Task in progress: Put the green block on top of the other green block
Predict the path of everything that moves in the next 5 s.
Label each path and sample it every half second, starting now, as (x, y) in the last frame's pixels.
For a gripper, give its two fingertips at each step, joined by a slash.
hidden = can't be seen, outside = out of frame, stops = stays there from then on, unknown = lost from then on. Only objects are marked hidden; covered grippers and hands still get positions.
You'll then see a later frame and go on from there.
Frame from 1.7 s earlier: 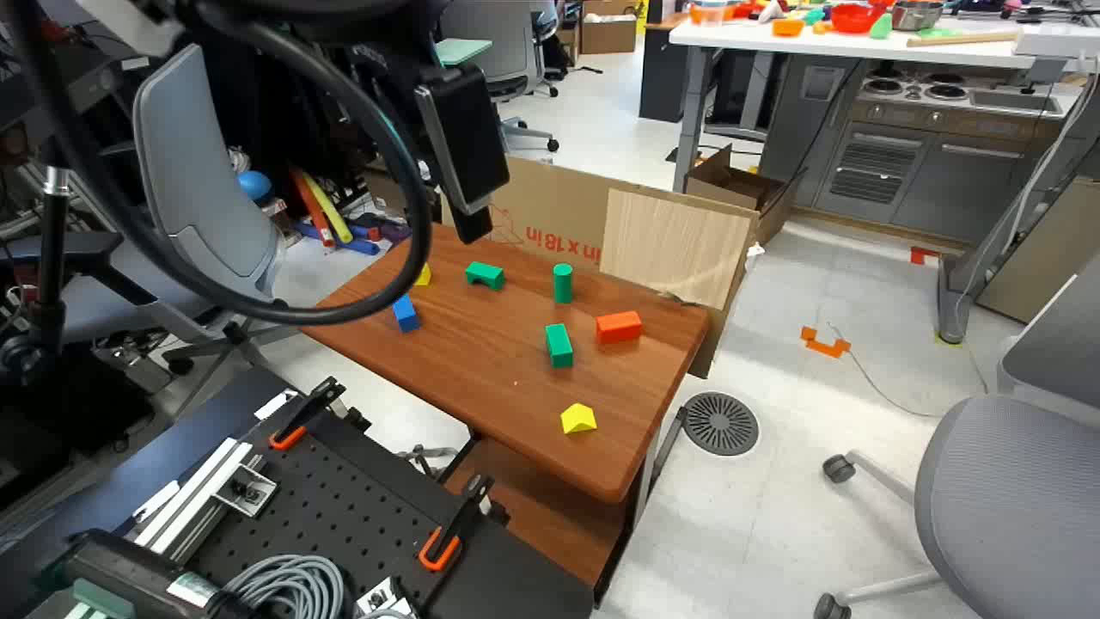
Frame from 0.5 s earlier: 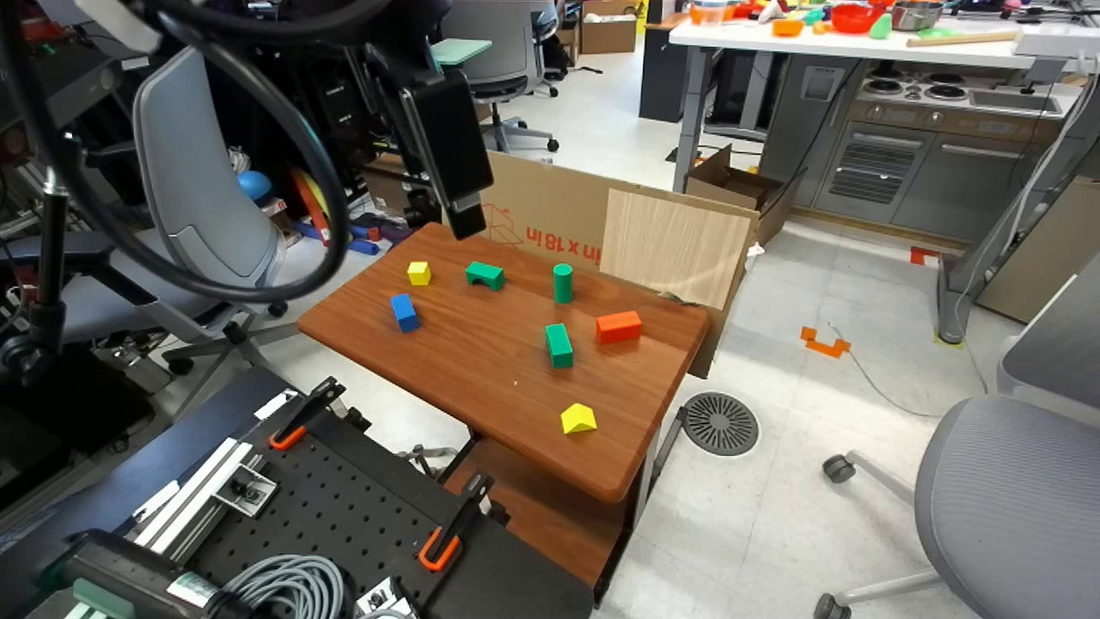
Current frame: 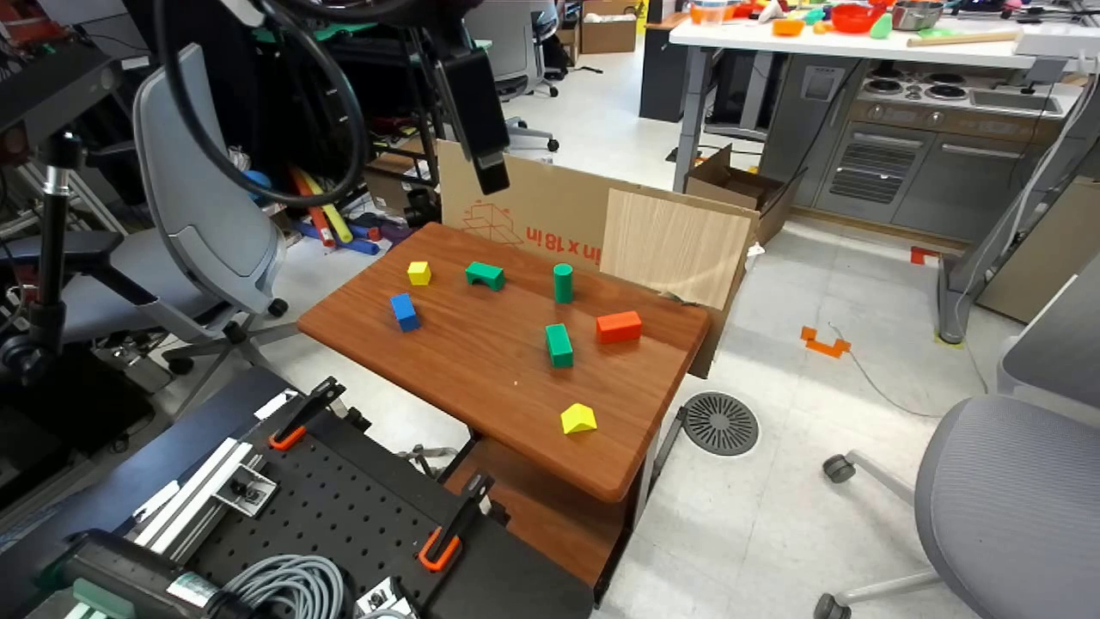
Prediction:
gripper: (496, 190)/(470, 142) (561, 204)/(545, 162) (583, 222)/(566, 186) (593, 247)/(577, 214) (591, 285)/(575, 255) (578, 307)/(563, 279) (576, 319)/(561, 291) (567, 332)/(553, 305) (570, 341)/(556, 314) (575, 348)/(561, 320) (571, 356)/(558, 328)

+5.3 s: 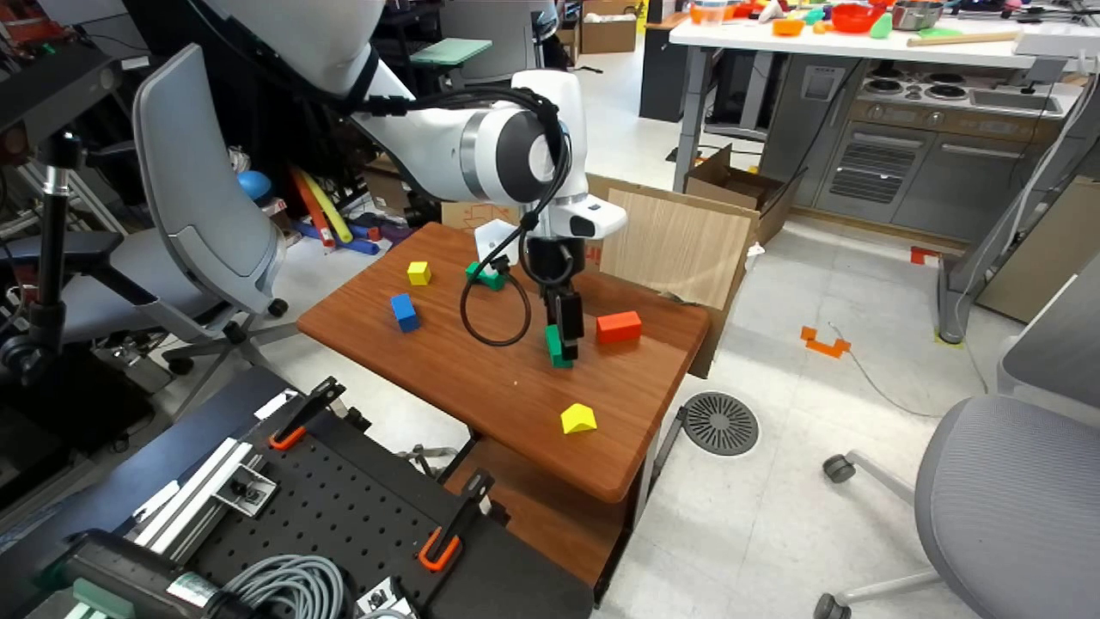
green rectangular block: (559, 346) (559, 346) (559, 346) (549, 310) (512, 220) (478, 205) (486, 236) (492, 238) (491, 243) (489, 248) (486, 253)
gripper: (569, 358)/(555, 330) (564, 367)/(552, 337) (564, 367)/(555, 343) (559, 335)/(546, 316) (523, 229)/(505, 214) (490, 213)/(466, 203) (500, 239)/(473, 234) (509, 239)/(482, 236) (515, 244)/(487, 244) (507, 244)/(480, 245) (502, 251)/(475, 252)

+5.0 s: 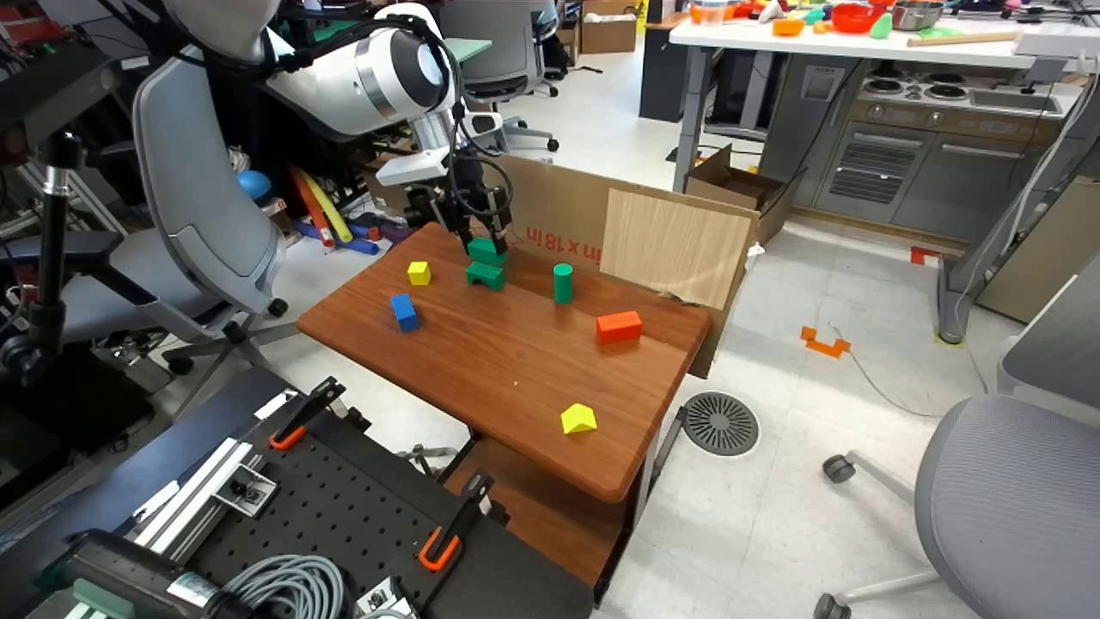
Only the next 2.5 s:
gripper: (502, 251)/(475, 252) (498, 258)/(471, 259) (497, 259)/(470, 260) (501, 255)/(465, 257) (517, 250)/(479, 245) (520, 228)/(474, 211)

